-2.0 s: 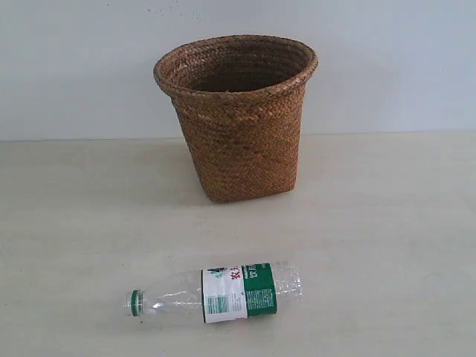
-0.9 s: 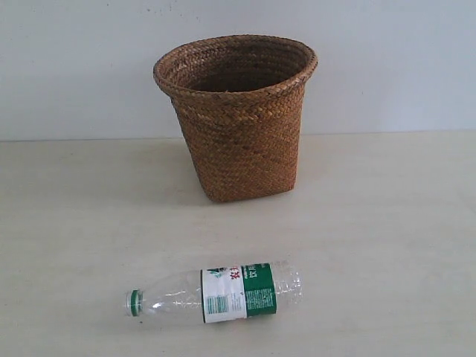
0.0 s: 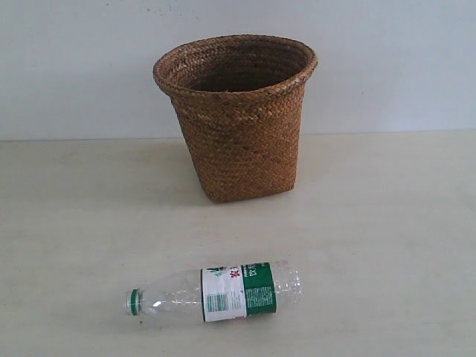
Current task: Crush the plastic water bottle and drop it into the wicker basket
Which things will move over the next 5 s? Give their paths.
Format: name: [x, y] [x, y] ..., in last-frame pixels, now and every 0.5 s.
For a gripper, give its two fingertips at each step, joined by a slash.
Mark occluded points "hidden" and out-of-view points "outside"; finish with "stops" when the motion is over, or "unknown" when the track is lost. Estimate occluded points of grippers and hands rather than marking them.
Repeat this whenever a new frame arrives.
clear plastic water bottle: [219, 295] [219, 295] [219, 295] [219, 295] [219, 295] [222, 288] [227, 280] [227, 281] [226, 278] stops
robot's left gripper: outside [82, 198]/[83, 201] [119, 235]/[119, 266] [144, 272]/[134, 324] [150, 282]/[145, 326] [151, 289]/[148, 314] [156, 287]/[155, 311] [156, 289]/[155, 313] [156, 286]/[155, 309] [156, 284]/[156, 307] [155, 282]/[155, 305]
robot's right gripper: outside [392, 110]/[392, 110] [275, 197]/[275, 197] [259, 228]/[259, 228] [260, 248]/[260, 248] [249, 246]/[249, 246] [229, 249]/[230, 249] [223, 263]/[223, 263] [214, 240]/[214, 240] [219, 259]/[219, 259] [220, 275]/[220, 275]

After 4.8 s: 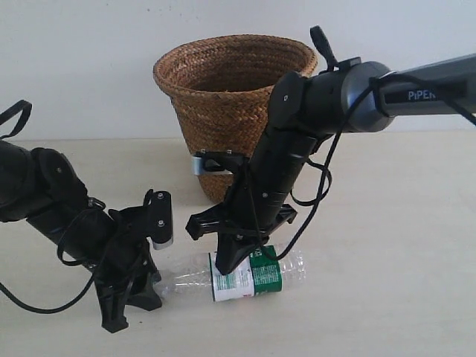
clear plastic water bottle: [225, 277] [222, 277] [219, 283] [222, 277] [225, 271] [221, 273] [217, 280] [221, 277] [225, 271] [226, 207] [223, 61]
robot's left gripper: [156, 283]/[156, 306] [154, 281]/[154, 304] [153, 280]/[154, 303] [155, 280]/[156, 303] [155, 280]/[156, 303] [154, 280]/[155, 302] [151, 282]/[152, 305] [154, 283]/[155, 306] [157, 281]/[159, 304] [164, 259]/[163, 284] [174, 123]/[177, 149]
robot's right gripper: [221, 272]/[221, 272] [219, 287]/[219, 287] [218, 301]/[218, 301] [218, 275]/[219, 275] [205, 252]/[206, 252] [193, 267]/[193, 267] [194, 281]/[194, 281] [207, 286]/[207, 286] [227, 219]/[228, 219] [369, 191]/[369, 191] [402, 206]/[402, 206]

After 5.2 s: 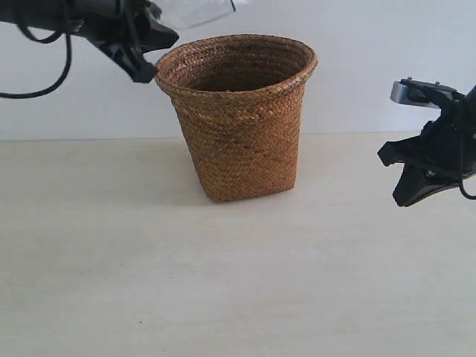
robot's left gripper: [164, 18]/[180, 47] [172, 14]/[196, 54] [84, 90]/[86, 92] outside outside outside outside outside outside outside outside
robot's right gripper: [396, 204]/[396, 204] [393, 197]/[393, 197] [442, 179]/[442, 179] outside outside outside outside outside stops

